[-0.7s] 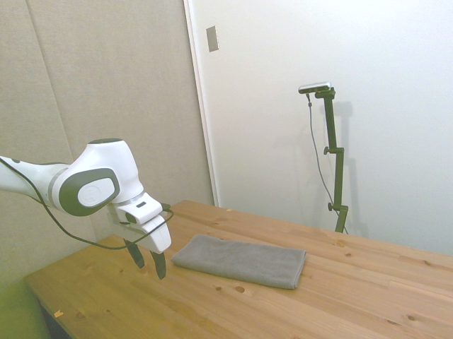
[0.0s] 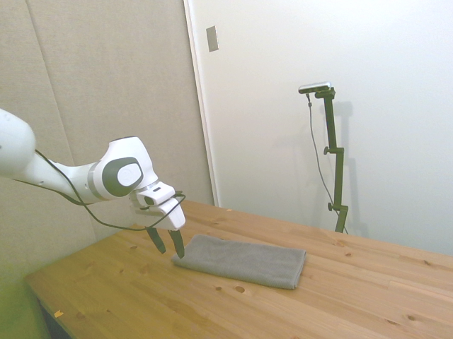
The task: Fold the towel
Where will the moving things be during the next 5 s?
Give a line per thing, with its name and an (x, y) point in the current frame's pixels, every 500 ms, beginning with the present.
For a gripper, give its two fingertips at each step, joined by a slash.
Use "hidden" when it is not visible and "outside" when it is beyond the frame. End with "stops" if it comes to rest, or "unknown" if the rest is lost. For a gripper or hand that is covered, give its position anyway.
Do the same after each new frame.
gray towel: (241, 261) (241, 261) (241, 261) (241, 261) (241, 261) (241, 261) (242, 260) (243, 259) (244, 258) (246, 256) (248, 254)
gripper: (180, 257)/(163, 252) (178, 240)/(165, 246) (179, 238)/(167, 247) (186, 241)/(175, 251) (192, 241)/(181, 251) (191, 243)/(181, 251) (190, 247)/(184, 252) (188, 249)/(188, 250) (197, 233)/(197, 233) (215, 221)/(215, 221) (227, 213)/(227, 213)

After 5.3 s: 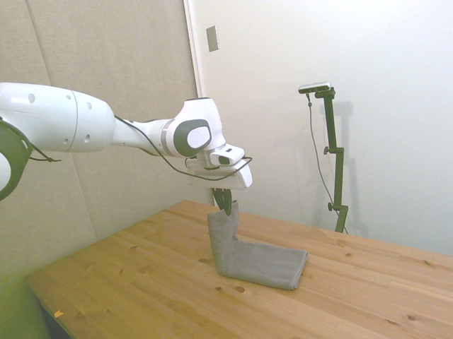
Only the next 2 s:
gray towel: (248, 254) (253, 253) (260, 253) (266, 257) (268, 262)
gripper: (228, 213)/(228, 213) (242, 210)/(242, 210) (262, 210)/(262, 210) (277, 211)/(277, 211) (281, 207)/(272, 205)

